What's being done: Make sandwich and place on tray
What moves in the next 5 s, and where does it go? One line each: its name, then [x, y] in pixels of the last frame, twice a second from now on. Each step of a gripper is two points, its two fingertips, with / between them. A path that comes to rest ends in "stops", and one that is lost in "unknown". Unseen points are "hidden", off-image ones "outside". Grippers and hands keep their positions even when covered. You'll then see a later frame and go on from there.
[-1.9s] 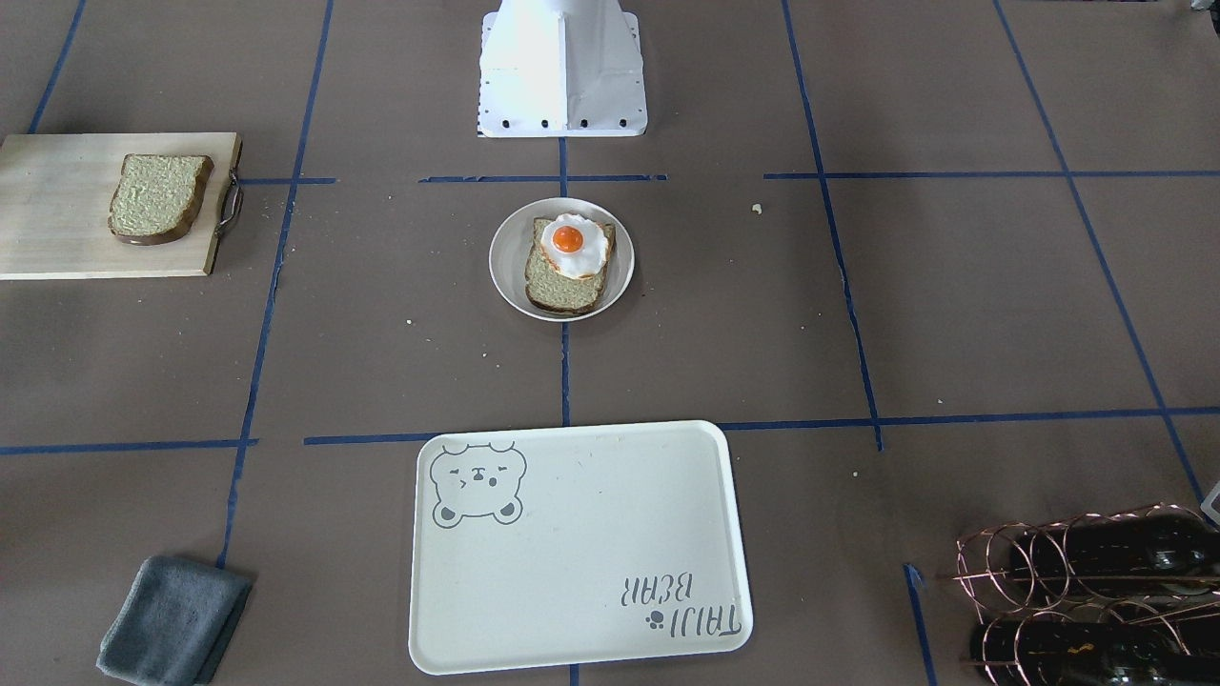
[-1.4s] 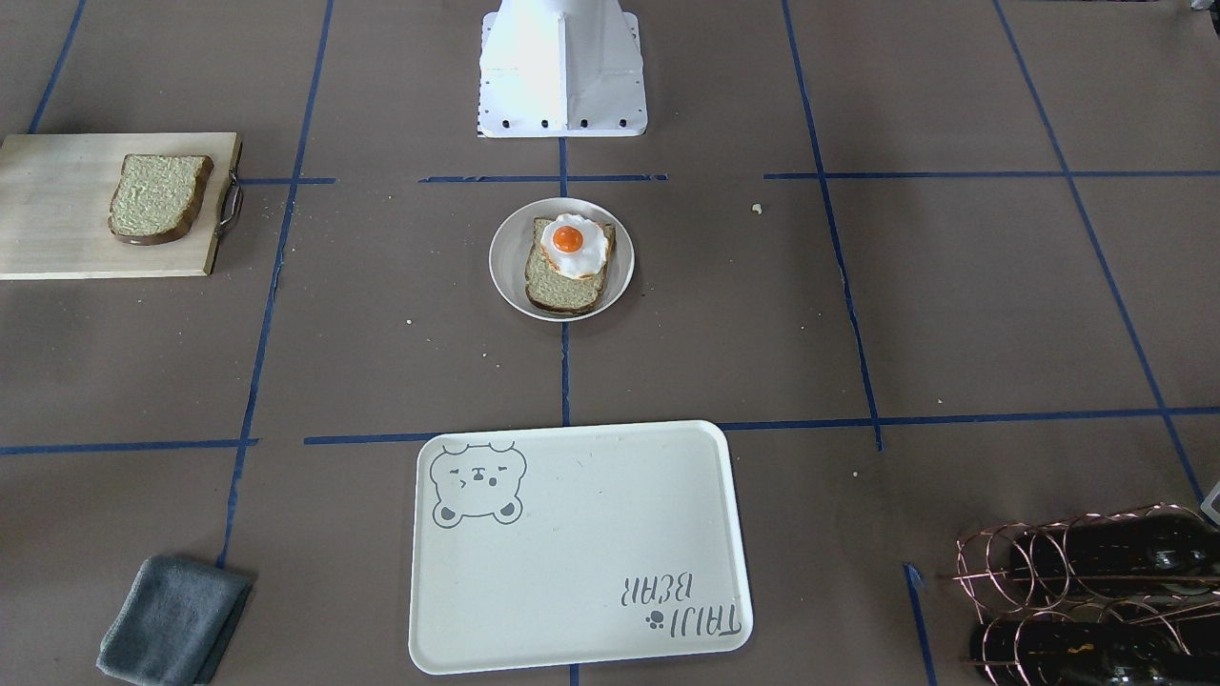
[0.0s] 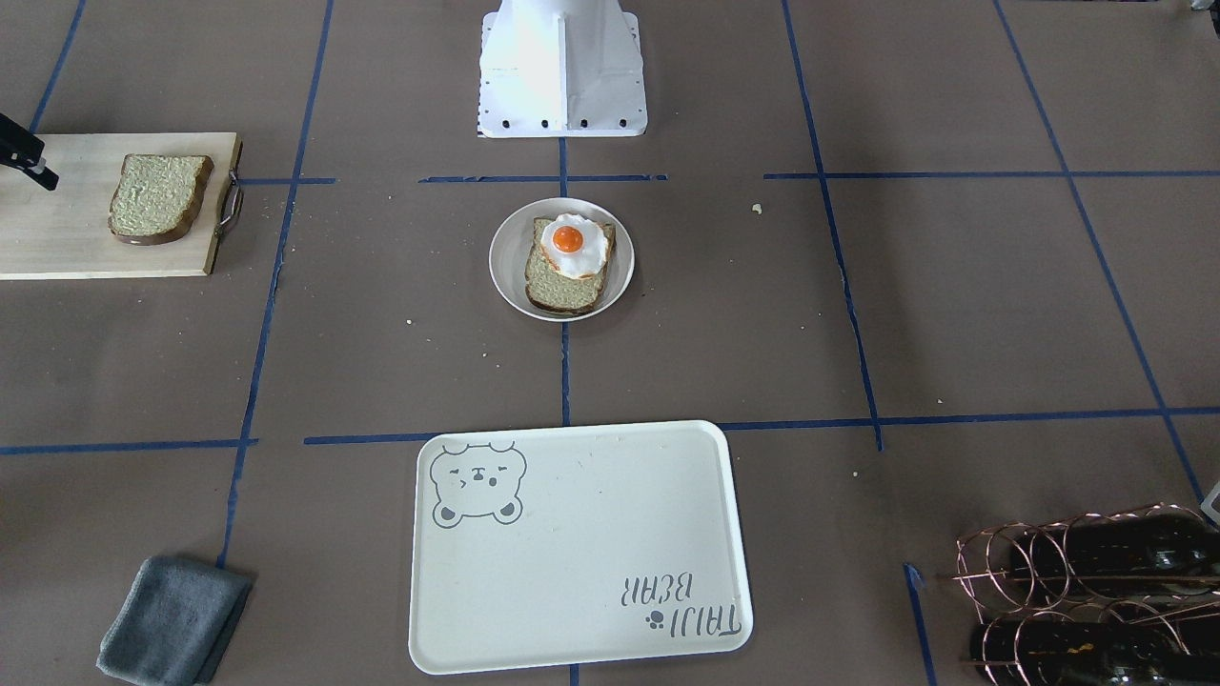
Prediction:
plain bread slice: [160, 198] [160, 198] [160, 198] [160, 198] [218, 196] [302, 194] [385, 191] [454, 202] [515, 221] [566, 238] [568, 250]
robot's right gripper: [55, 185]/outside [136, 190]/[78, 197] [140, 196]/[92, 202] [142, 203]/[116, 205] [147, 201]/[136, 203] [188, 194]/[177, 197] [325, 196]/[319, 200] [491, 198]/[485, 201] [542, 220]/[535, 222] [540, 244]/[533, 246] [543, 253]/[531, 255]

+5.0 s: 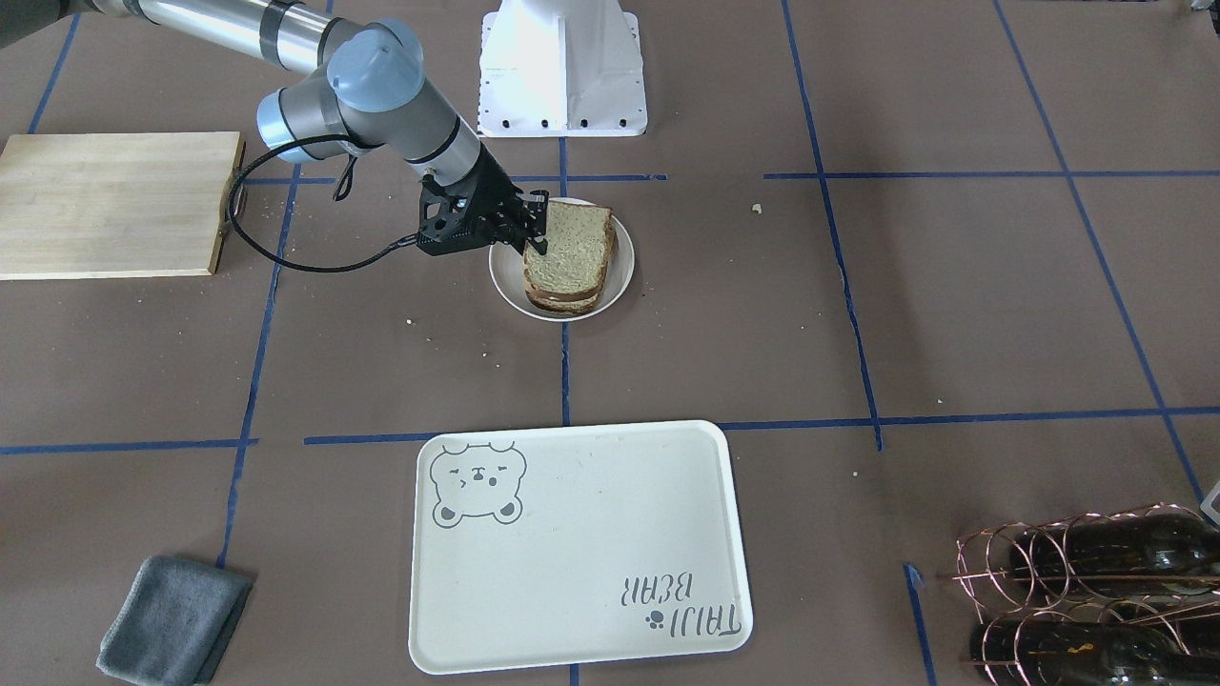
plain bread slice: [568, 250] [568, 251] [568, 252] [568, 252] [568, 252] [568, 252] [568, 252] [567, 252] [559, 256] [554, 275] [562, 376]
round white plate: [560, 259] [560, 259] [560, 259] [560, 259] [560, 259] [560, 259] [560, 259] [560, 260] [553, 263] [548, 282] [557, 383]
egg-topped bread slice: [568, 265] [568, 265] [568, 265] [568, 265] [568, 265] [568, 265] [568, 265] [567, 265] [561, 269] [556, 288] [566, 387]
robot's left gripper: outside outside/[1172, 189] [994, 242]/[948, 217] [770, 233]/[724, 215] [662, 231]/[621, 225] [641, 240]/[616, 237] [632, 247]/[614, 245] [625, 248]/[610, 247] [616, 253]/[607, 252] [602, 259]/[599, 259] [599, 321]/[597, 322]
robot's right gripper: [543, 253]/[532, 255] [541, 244]/[494, 251] [417, 237]/[354, 240] [310, 249]/[244, 255] [302, 250]/[236, 258] [303, 248]/[237, 256] [302, 245]/[236, 253] stops

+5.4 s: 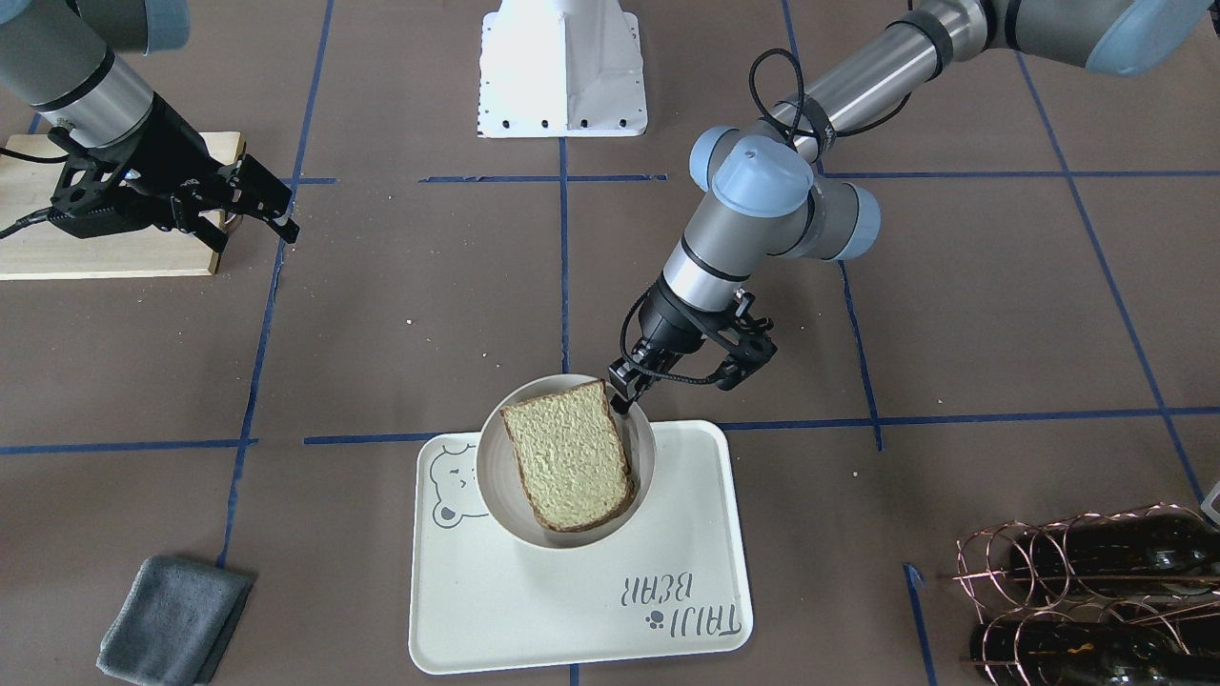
plain bread slice: [568, 455] [578, 491] [587, 527] [595, 554] stops
round white plate: [564, 461] [572, 495] [579, 529] [585, 554] stops
egg-topped bread slice: [574, 465] [582, 499] [590, 533] [597, 558] stops
robot's left gripper: [615, 415]/[613, 416] [625, 485]/[623, 487] [635, 487]/[625, 495] [709, 441]/[689, 451] [878, 366]/[853, 365] [1115, 296]/[1082, 288] outside outside outside outside outside
robot's right gripper: [294, 238]/[227, 247] [293, 236]/[227, 244] [293, 237]/[227, 245] [260, 245]/[192, 253] [81, 252]/outside outside outside outside outside outside outside

